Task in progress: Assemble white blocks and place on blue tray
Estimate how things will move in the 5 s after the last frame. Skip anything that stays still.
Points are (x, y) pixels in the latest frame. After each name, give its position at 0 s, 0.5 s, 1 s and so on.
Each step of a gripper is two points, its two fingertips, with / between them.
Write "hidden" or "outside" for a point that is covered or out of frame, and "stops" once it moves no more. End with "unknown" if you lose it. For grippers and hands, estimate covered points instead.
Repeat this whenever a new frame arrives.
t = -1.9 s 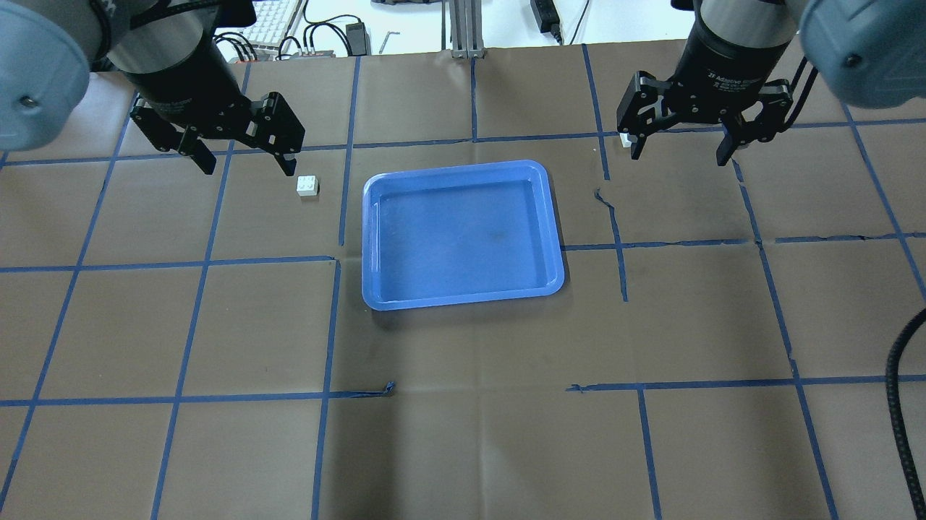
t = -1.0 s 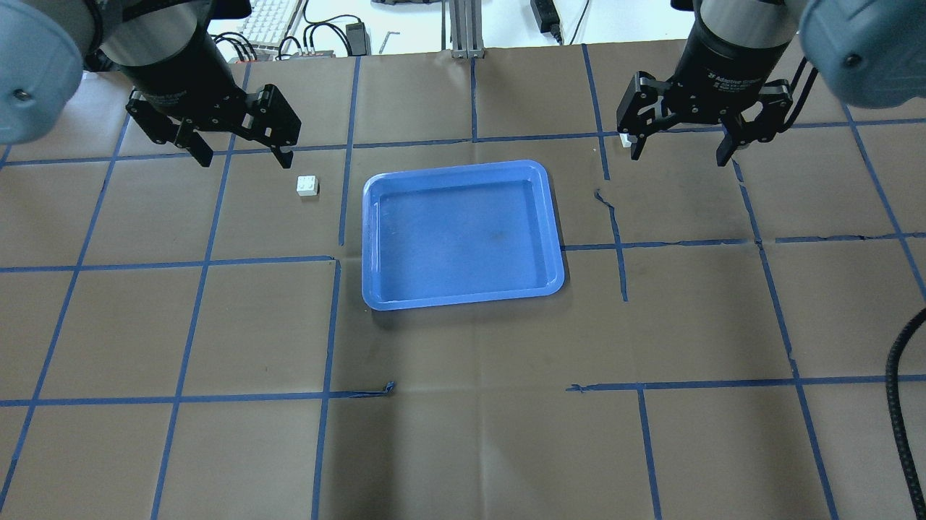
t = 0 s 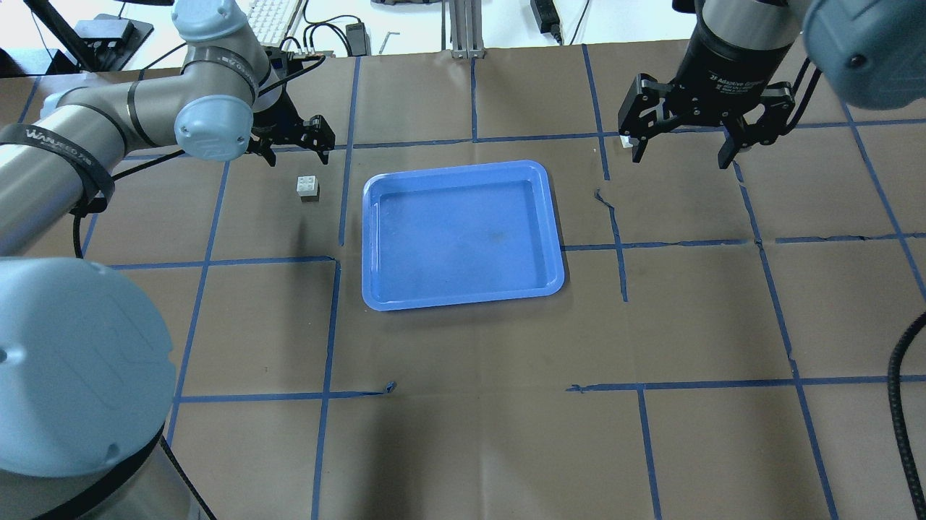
white block: (307, 186) (307, 186) (307, 186) (308, 171) (381, 180) (431, 211) (447, 237) hidden hidden (447, 237) (447, 237)
robot's left gripper: (277, 160)/(325, 158) (286, 182)/(330, 180) (295, 189)/(326, 188) (304, 173)/(321, 176) (379, 173)/(391, 185) (433, 203)/(436, 219) (444, 229)/(446, 246) (446, 209)/(450, 249) (366, 175)/(387, 223) (272, 170)/(324, 208) (228, 174)/(299, 179)
robot's right gripper: (638, 157)/(716, 163) (638, 157)/(712, 148) (658, 151)/(709, 118) (679, 117)/(694, 68) (697, 73)/(686, 25) (701, 75)/(692, 31) (681, 101)/(673, 61) (662, 135)/(650, 96) (650, 149)/(638, 111) (646, 155)/(635, 120) (640, 150)/(633, 130)

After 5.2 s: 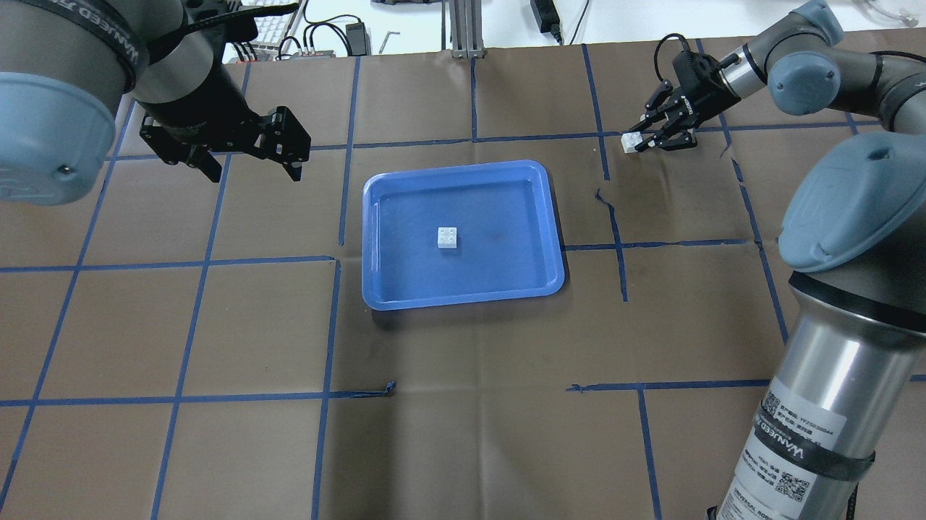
white block: (632, 142) (635, 132) (641, 114) (604, 141) (532, 176) (489, 209) (477, 227) (474, 230) (471, 233) stops
robot's right gripper: (638, 148)/(633, 132) (641, 137)/(637, 123) (646, 120)/(642, 104) (610, 149)/(608, 132) (529, 182)/(530, 164) (487, 221)/(489, 204) (477, 238)/(479, 221) (475, 241)/(476, 224) stops

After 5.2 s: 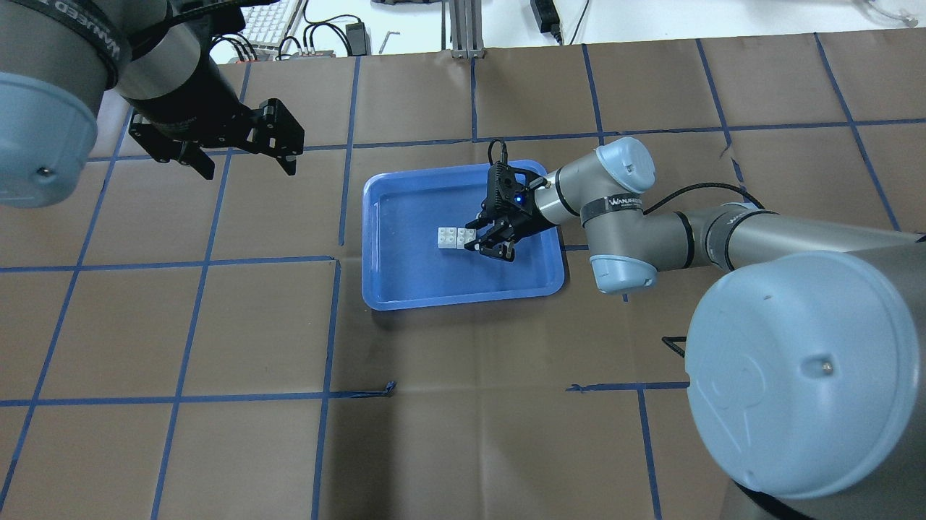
robot's right gripper: (469, 246)/(470, 229) (469, 246)/(470, 230) (469, 245)/(470, 228) (469, 244)/(470, 228) (469, 245)/(470, 229) (468, 246)/(469, 229) (468, 248)/(470, 226) (468, 246)/(471, 216) (474, 210)/(487, 169) (509, 174)/(536, 139) (564, 175)/(614, 152)

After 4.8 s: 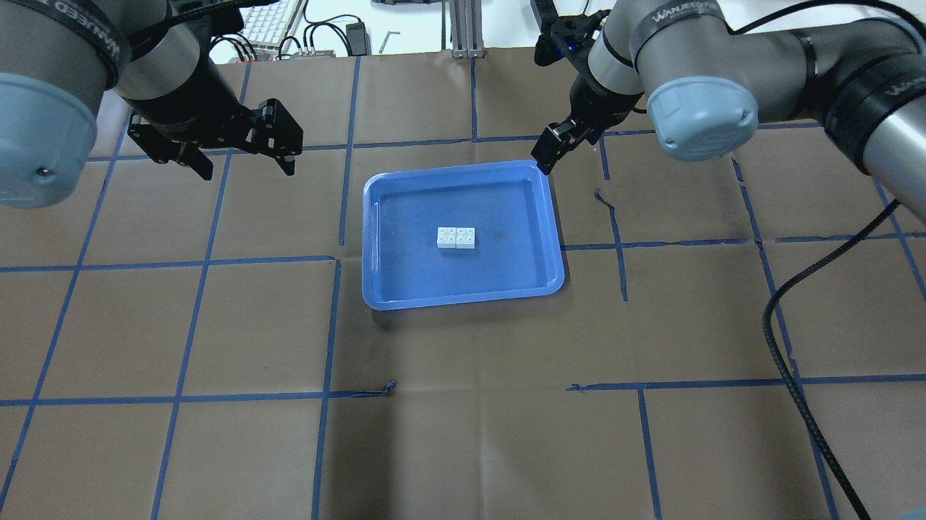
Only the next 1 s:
robot's right gripper: (545, 170)/(588, 144) (612, 185)/(677, 173) (643, 192)/(719, 187)

